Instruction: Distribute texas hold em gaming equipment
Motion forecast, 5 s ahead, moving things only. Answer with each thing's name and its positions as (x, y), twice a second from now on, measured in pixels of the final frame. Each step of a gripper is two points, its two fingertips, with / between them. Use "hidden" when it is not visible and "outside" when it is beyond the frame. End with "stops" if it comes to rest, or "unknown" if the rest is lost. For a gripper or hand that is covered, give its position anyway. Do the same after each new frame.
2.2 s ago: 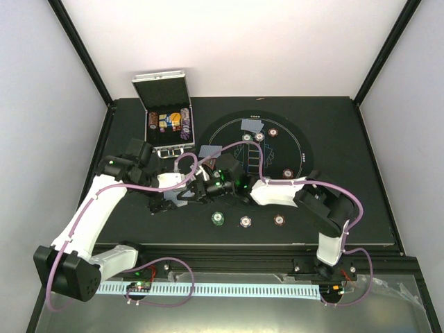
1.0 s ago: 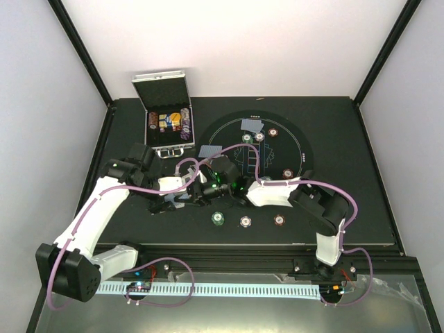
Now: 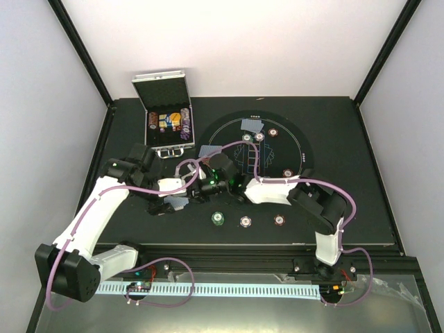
blue-backed playing card: (177, 201) (178, 201) (179, 200) (181, 199) (186, 198) (194, 195) (208, 189) (245, 183) (257, 187) (257, 187) hidden
right gripper: (176, 191)/(175, 195) (181, 191)/(181, 196) (181, 192)/(180, 198) (181, 196)/(180, 200) (185, 197)/(185, 199) (194, 194)/(194, 196) (209, 189)/(210, 191) (245, 183)/(246, 186) (259, 181)/(261, 187) (231, 180)/(236, 191) (181, 194)/(189, 204)

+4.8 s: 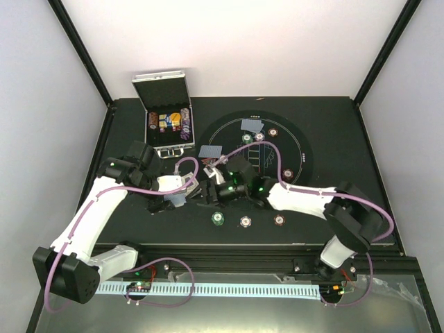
red number card: (176, 198) (176, 198) (177, 197) (183, 194) (190, 190) (202, 183) (213, 178) hidden hidden hidden hidden
right gripper: (189, 194)/(196, 204) (173, 195)/(178, 202) (172, 196)/(173, 200) (178, 195)/(178, 198) (184, 193)/(184, 196) (197, 187)/(198, 190) (221, 173)/(223, 176) (242, 166)/(246, 168) (241, 178)/(245, 181) (237, 180)/(241, 183) (236, 183)/(240, 186)

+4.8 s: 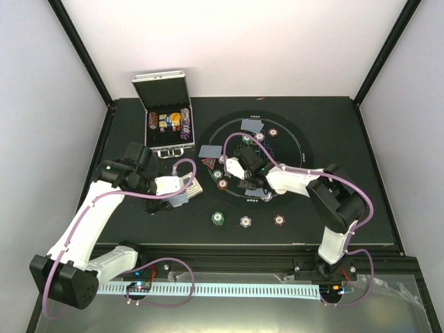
right gripper: (238, 185)/(242, 187) (232, 179)/(236, 182) (228, 174)/(233, 177) (230, 166)/(236, 170) (232, 138)/(237, 148) (220, 137)/(222, 151) (198, 168)/(196, 182) (187, 181)/(185, 194) (175, 191)/(174, 199) (176, 193)/(175, 199) (182, 193)/(181, 197)

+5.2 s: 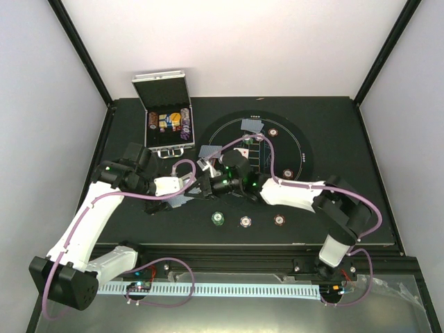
red number card: (186, 191) (210, 170) (231, 153) hidden hidden hidden hidden (252, 163) stops
right gripper: (185, 193)/(185, 196) (210, 172)/(211, 176) (236, 163)/(238, 167) (245, 178)/(248, 181) (244, 178)/(248, 181) (245, 171)/(249, 175) (246, 162)/(250, 169) (247, 160)/(250, 168) (245, 164)/(247, 176) (244, 168)/(245, 180) (244, 170)/(245, 180)

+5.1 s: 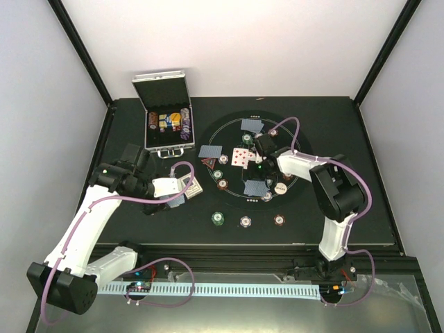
picture playing card: (174, 198) (174, 198) (174, 198) (174, 198) (174, 198) (174, 198) (174, 198) (175, 197) (183, 189) (191, 182) (196, 179)
right gripper: (244, 171)/(245, 180) (245, 172)/(247, 182) (253, 163)/(254, 173) (255, 159)/(259, 169) (273, 124)/(269, 140) (217, 169)/(222, 179) (189, 186)/(192, 192) (176, 193)/(174, 198) (181, 192)/(180, 195) (188, 186)/(189, 189) (208, 179)/(210, 182)

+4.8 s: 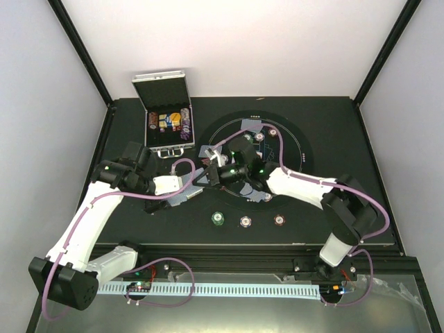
picture playing card: (196, 179) hidden hidden hidden hidden hidden (265, 159) stops
right gripper: (193, 182)/(194, 185) (227, 177)/(229, 180) (254, 174)/(258, 176) (251, 177)/(256, 180) (251, 176)/(256, 179) (257, 167)/(262, 171) (248, 148)/(249, 158) (221, 158)/(220, 169) (186, 185)/(187, 193) (176, 189)/(176, 196) (176, 192)/(176, 196)

